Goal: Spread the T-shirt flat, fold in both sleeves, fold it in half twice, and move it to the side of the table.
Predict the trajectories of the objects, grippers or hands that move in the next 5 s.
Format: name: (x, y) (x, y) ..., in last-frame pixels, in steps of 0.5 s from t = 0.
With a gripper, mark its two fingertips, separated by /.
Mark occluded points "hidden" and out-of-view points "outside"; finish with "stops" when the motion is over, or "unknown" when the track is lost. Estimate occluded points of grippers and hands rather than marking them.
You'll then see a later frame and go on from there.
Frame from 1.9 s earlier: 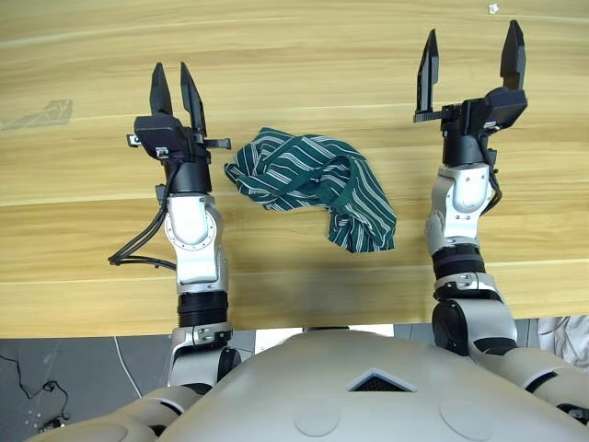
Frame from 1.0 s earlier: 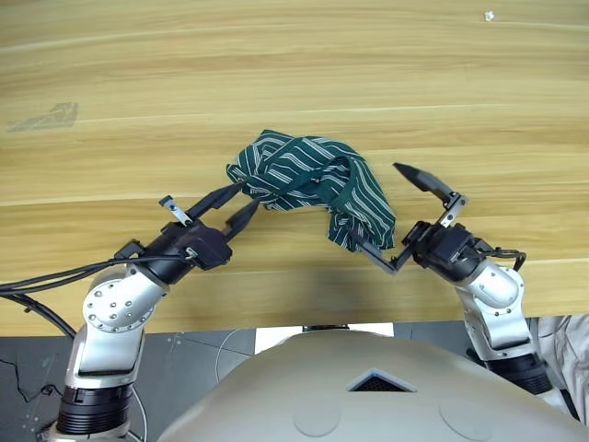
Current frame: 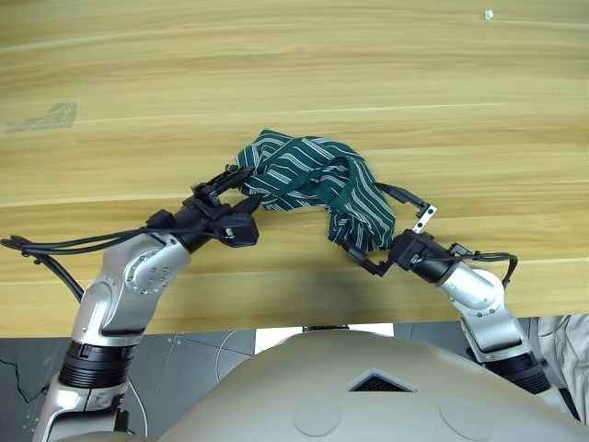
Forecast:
green striped T-shirt: (318, 184) (319, 183) (339, 144) (358, 105) (372, 114) (376, 195) (322, 37) (331, 23) (336, 106) (334, 167) (334, 180)
left gripper: (254, 168)/(262, 194) (252, 155)/(261, 181) outside outside outside (274, 181)/(274, 187) outside outside (267, 118)/(267, 124) (272, 234)/(272, 240) (237, 216)/(237, 243)
right gripper: (338, 241)/(374, 183) (346, 221)/(372, 191) outside outside outside (419, 154)/(419, 146) outside outside (408, 122)/(408, 116) (394, 248)/(394, 243) (405, 266)/(401, 242)

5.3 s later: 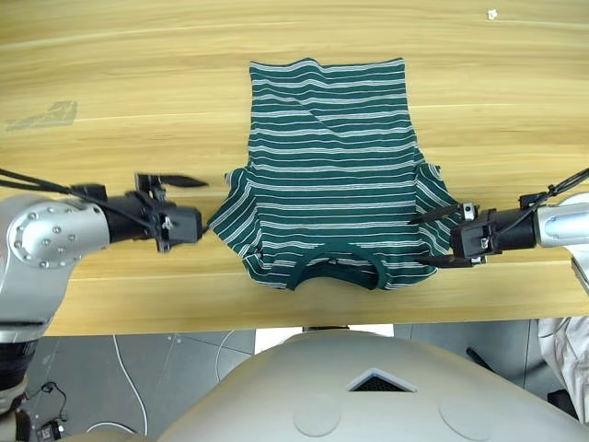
left gripper: (209, 184)/(210, 227) (230, 176)/(231, 212) (223, 183)/(224, 214) (212, 183)/(219, 208) (194, 189)/(217, 202) (177, 194)/(214, 195) (191, 220)/(213, 214) (199, 213)/(209, 210) (206, 207)/(211, 206) (250, 210)/(254, 209) (282, 215)/(286, 215)
right gripper: (415, 261)/(408, 223) (431, 213)/(432, 176) (436, 210)/(437, 175) (451, 180)/(462, 150) (483, 99)/(518, 79) (514, 18)/(574, 8) (527, 9)/(587, 0) (522, 11)/(583, 2) (517, 12)/(579, 2) (506, 16)/(567, 4) (493, 23)/(552, 8)

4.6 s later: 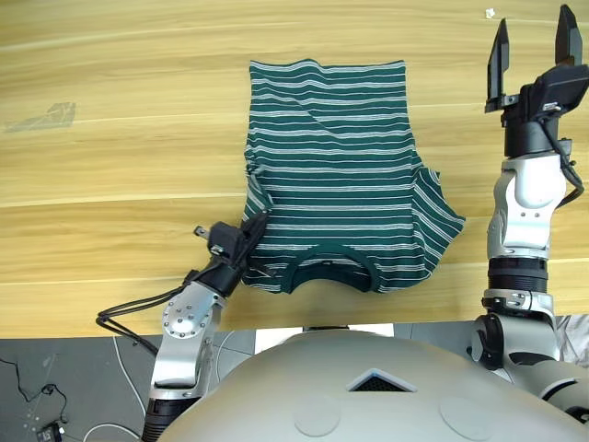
left gripper: (263, 213)/(268, 212) (287, 215)/(291, 215) (307, 223)/(319, 237) (252, 200)/(266, 208) (198, 176)/(214, 179) (156, 158)/(173, 157) (166, 158)/(183, 157) (174, 166)/(192, 170) (182, 176)/(202, 185) (190, 186)/(211, 200) (239, 235)/(246, 253)
right gripper: (503, 18)/(564, 5) (491, 24)/(549, 9) (482, 27)/(539, 10) (471, 96)/(510, 84) (459, 166)/(480, 157) (443, 219)/(449, 214) (409, 207)/(414, 201) (410, 191)/(422, 177) (420, 174)/(442, 150) (431, 157)/(461, 123) (417, 237)/(420, 211)

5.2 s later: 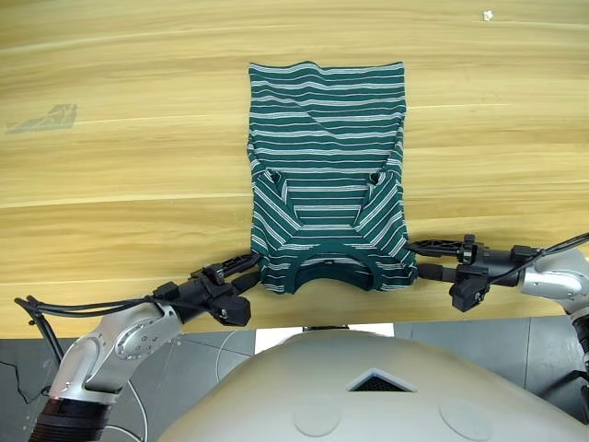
green striped T-shirt: (329, 177) (329, 177) (325, 177) (324, 210) (322, 193) (321, 175) (320, 161) (321, 158) (335, 147) (335, 157) (329, 172)
left gripper: (259, 255)/(260, 274) (260, 258)/(261, 264) (251, 262)/(252, 268) (253, 302)/(253, 308) (242, 234)/(243, 239) (231, 166)/(232, 171) (213, 104)/(218, 109) (168, 68)/(189, 77) (185, 61)/(207, 76) (207, 77)/(227, 93) (228, 94)/(246, 111)
right gripper: (411, 269)/(404, 246) (401, 267)/(399, 261) (400, 260)/(399, 254) (419, 274)/(416, 264) (417, 214)/(414, 205) (415, 155)/(413, 146) (409, 107)/(411, 93) (388, 102)/(407, 65) (380, 130)/(384, 91) (371, 158)/(372, 120) (355, 197)/(352, 161)

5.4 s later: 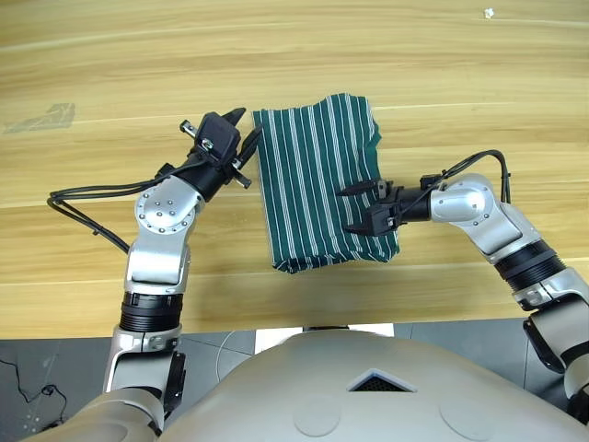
green striped T-shirt: (324, 184) (324, 184) (324, 184) (324, 184) (324, 184) (324, 186) (319, 200) (325, 234) (318, 199) (313, 180) (312, 180)
left gripper: (246, 108)/(262, 126) (237, 104)/(255, 121) (256, 229)/(259, 244) (265, 231)/(267, 249) (276, 237)/(274, 258) (281, 252)/(280, 261) (279, 272)/(278, 277) (260, 299)/(260, 306) (248, 201)/(249, 207) (224, 129)/(230, 136) (196, 97)/(211, 105)
right gripper: (343, 228)/(336, 194) (336, 166)/(347, 114) (417, 241)/(421, 207) (400, 246)/(399, 215) (392, 250)/(388, 227) (390, 248)/(387, 239) (398, 251)/(396, 244) (419, 263)/(417, 255) (394, 183)/(392, 175) (378, 123)/(383, 103) (336, 145)/(345, 110)

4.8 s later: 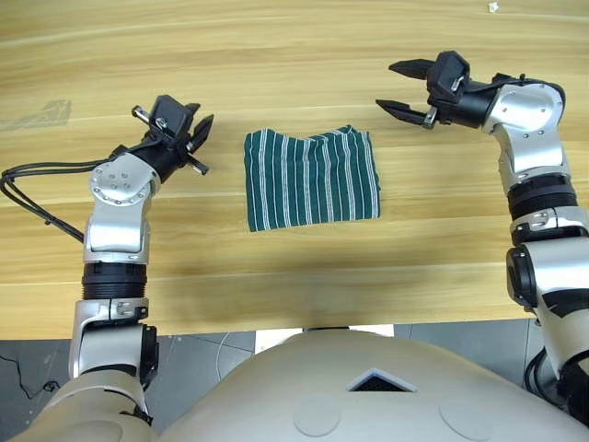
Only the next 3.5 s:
green striped T-shirt: (312, 180) (313, 177) (344, 157) (460, 117) (465, 141) (466, 146) stops
left gripper: (200, 104)/(214, 114) (197, 95)/(213, 102) (218, 120)/(233, 126) (220, 120)/(236, 124) (205, 53)/(225, 54) (197, 45)/(226, 48) (191, 53)/(230, 57) (185, 60)/(234, 65)
right gripper: (375, 101)/(388, 67) (299, 187)/(304, 154) (335, 169)/(345, 145) (455, 98)/(491, 89) (491, 16)/(541, 15) (480, 9)/(532, 7) (457, 21)/(507, 17) (434, 33)/(482, 26)

